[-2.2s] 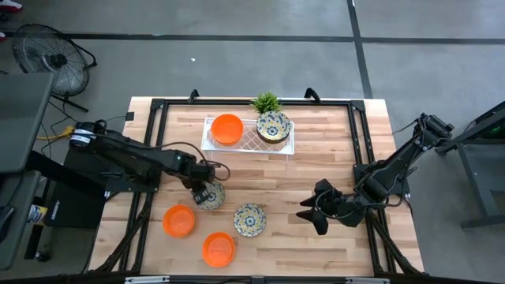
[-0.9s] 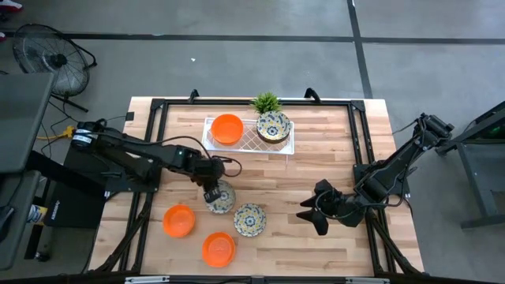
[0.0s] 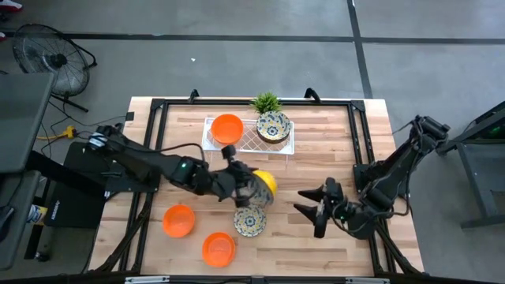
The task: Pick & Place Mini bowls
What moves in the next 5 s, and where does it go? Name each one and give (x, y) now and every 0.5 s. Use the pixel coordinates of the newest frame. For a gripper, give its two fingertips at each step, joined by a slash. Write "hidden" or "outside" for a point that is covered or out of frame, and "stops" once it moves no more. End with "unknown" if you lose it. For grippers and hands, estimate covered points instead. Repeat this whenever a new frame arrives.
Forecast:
blue-patterned yellow bowl: (261, 189) (276, 161) (280, 136) (279, 130) (278, 127) (276, 124) (277, 123) (278, 123) (280, 122) (282, 121) (284, 120)
robot's left gripper: (259, 169)/(259, 169) (274, 148)/(274, 148) (276, 113)/(276, 114) (272, 108)/(272, 108) (265, 101)/(265, 101) (270, 101)/(271, 102) (274, 103)/(274, 104) (276, 106)/(276, 106) stops
robot's right gripper: (294, 205)/(298, 194) (292, 190)/(303, 177) (281, 185)/(293, 173) (277, 166)/(291, 156) (284, 144)/(299, 134) (286, 143)/(301, 134) (285, 144)/(299, 135) (283, 135)/(298, 126) (284, 131)/(297, 123) (291, 126)/(297, 123) (289, 128)/(294, 125)

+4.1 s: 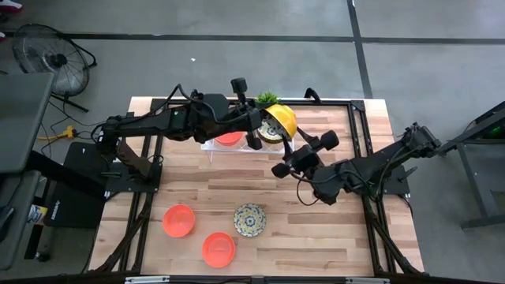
blue-patterned yellow bowl: (280, 122) (282, 121) (284, 120) (286, 119) (288, 118) (293, 114) (295, 109) (294, 106) (293, 105) (291, 105) (288, 106)
robot's left gripper: (276, 107)/(276, 107) (276, 106)/(276, 107) (278, 107)/(278, 108) (286, 111)/(286, 112) (288, 112)/(288, 113) (294, 113)/(294, 113) (298, 113)/(298, 114) (297, 113)/(297, 113) (296, 112)/(296, 112) (294, 107)/(294, 109) (290, 103)/(290, 105)
robot's right gripper: (285, 130)/(296, 123) (291, 127)/(297, 123) (290, 128)/(294, 125) (295, 133)/(298, 131) (297, 133)/(300, 131) (304, 125)/(307, 123) (311, 113)/(314, 111) (309, 103)/(313, 101) (310, 101)/(310, 101) (308, 101)/(308, 101) (303, 101)/(303, 101)

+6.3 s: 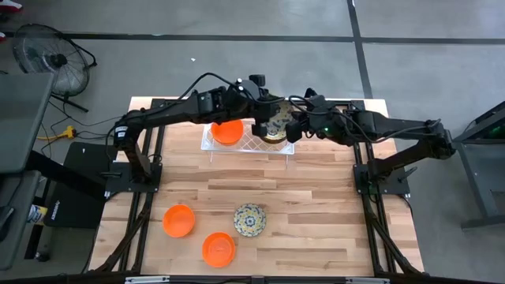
robot's left gripper: (281, 106)/(281, 114) (281, 105)/(280, 117) (280, 101)/(278, 113) (273, 83)/(271, 95) (243, 67)/(242, 82) (213, 104)/(208, 118) (210, 124)/(203, 136) stops
robot's right gripper: (292, 110)/(292, 110) (291, 111)/(291, 111) (292, 112)/(292, 112) (292, 115)/(292, 115) (291, 116)/(291, 116) (292, 114)/(292, 114) (288, 118)/(288, 118) (289, 121)/(289, 121) (289, 122)/(289, 122) (286, 122)/(291, 123) (298, 118)/(303, 118)

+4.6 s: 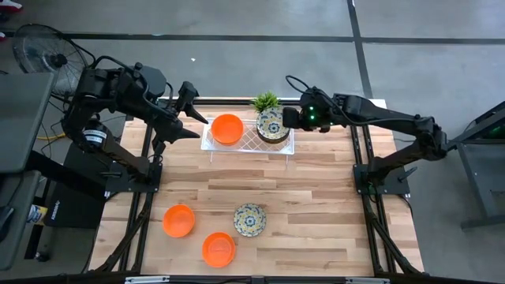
robot's left gripper: (208, 125)/(200, 137) (207, 125)/(200, 138) (219, 131)/(213, 145) (229, 151)/(226, 165) (218, 169)/(217, 183) (202, 182)/(201, 197) (183, 199)/(180, 213) (177, 205)/(173, 220) stops
robot's right gripper: (287, 122)/(292, 123) (302, 118)/(308, 118) (319, 135)/(323, 132) (323, 175)/(326, 169) (302, 213)/(300, 205) (270, 208)/(273, 202) (262, 221)/(268, 218) (264, 217)/(270, 214) (260, 214)/(266, 211) (261, 214)/(265, 212) (262, 215)/(263, 215)

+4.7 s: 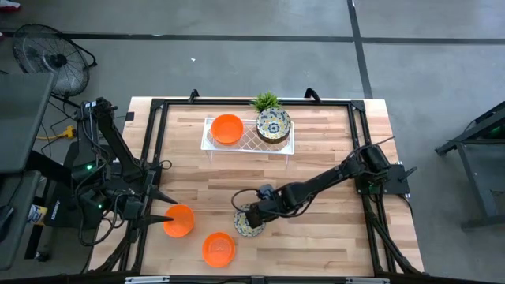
blue-patterned yellow bowl: (249, 220) (251, 226) (256, 219) (265, 186) (274, 153) (275, 125) (273, 117) (275, 118) (273, 121) stops
robot's right gripper: (262, 214)/(264, 213) (263, 217)/(264, 217) (269, 210)/(269, 210) (283, 187)/(283, 187) (289, 152)/(289, 152) (293, 119)/(293, 119) (285, 115)/(285, 115) (289, 115)/(289, 115) (288, 117)/(288, 117) (286, 117)/(288, 117) (288, 113)/(292, 113)

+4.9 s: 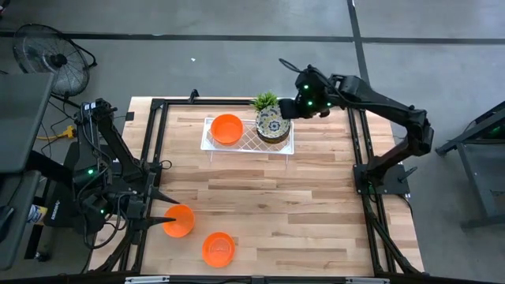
orange plastic bowl: (178, 221) (178, 221) (178, 221) (178, 221) (178, 221) (178, 221) (178, 221) (179, 223) (186, 225) (201, 196) (214, 166)
robot's left gripper: (179, 205)/(175, 220) (179, 208)/(175, 223) (174, 198)/(173, 211) (179, 206)/(178, 218) (177, 200)/(175, 211) (178, 203)/(177, 213) (177, 203)/(177, 213) (178, 207)/(178, 209) (180, 211)/(180, 211) (192, 199)/(192, 199) (201, 156)/(201, 156)
robot's right gripper: (286, 115)/(290, 115) (306, 116)/(310, 115) (319, 141)/(323, 139) (318, 169)/(322, 165) (320, 207)/(323, 202) (314, 234)/(316, 228) (314, 237)/(315, 230) (315, 239)/(316, 232) (324, 222)/(325, 215) (337, 203)/(338, 196) (337, 201)/(338, 195)

